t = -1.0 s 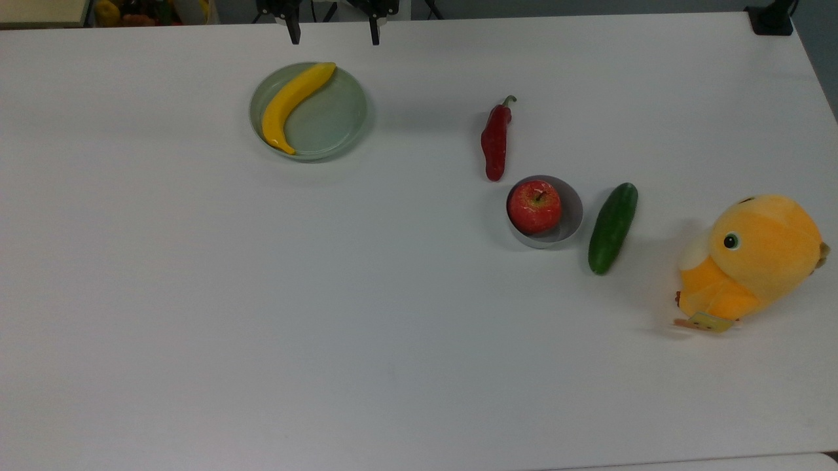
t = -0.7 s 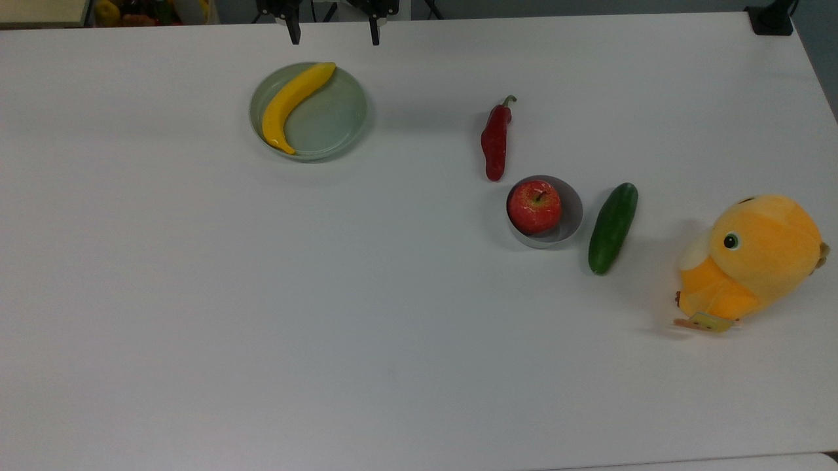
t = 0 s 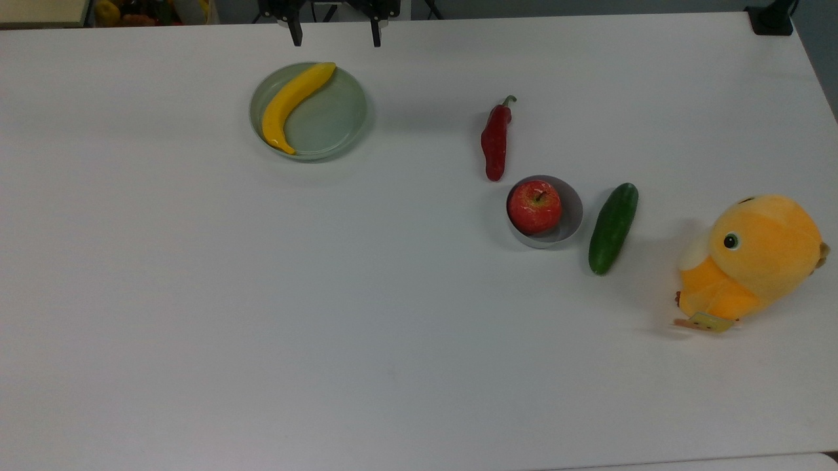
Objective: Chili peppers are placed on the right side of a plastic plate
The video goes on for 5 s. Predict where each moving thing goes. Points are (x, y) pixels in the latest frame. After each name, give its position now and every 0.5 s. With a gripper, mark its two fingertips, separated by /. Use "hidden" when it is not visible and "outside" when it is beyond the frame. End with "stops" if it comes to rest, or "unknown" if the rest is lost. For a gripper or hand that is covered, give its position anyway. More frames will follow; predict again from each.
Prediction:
red chili pepper: (496, 139) (496, 139) (496, 139) (496, 139) (496, 139) (496, 139) (496, 139) (496, 139) (477, 117) (430, 63) (338, 27)
gripper: (302, 43)/(374, 44) (348, 55)/(416, 51) (388, 60)/(453, 52) (411, 64)/(473, 54) (451, 83)/(509, 74) (475, 125)/(531, 122) (474, 129)/(525, 129) (484, 137)/(509, 137) (481, 126)/(504, 126) (430, 59)/(458, 61) (317, 16)/(347, 16)

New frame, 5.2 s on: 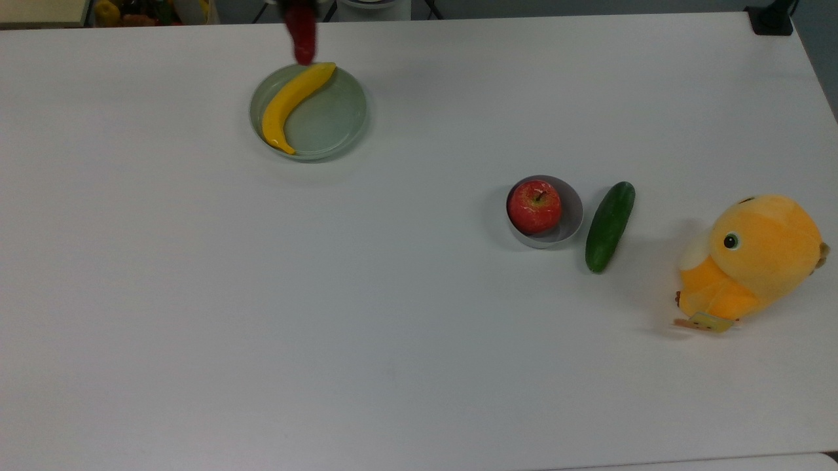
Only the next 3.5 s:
red chili pepper: (300, 18) (203, 67) (192, 90) (202, 103) stops
gripper: (276, 13)/(306, 12) (184, 64)/(212, 62) (182, 93)/(205, 90) (180, 100)/(215, 95) (161, 85)/(215, 80) (178, 17)/(238, 27) outside/(349, 2) (314, 15)/(387, 17)

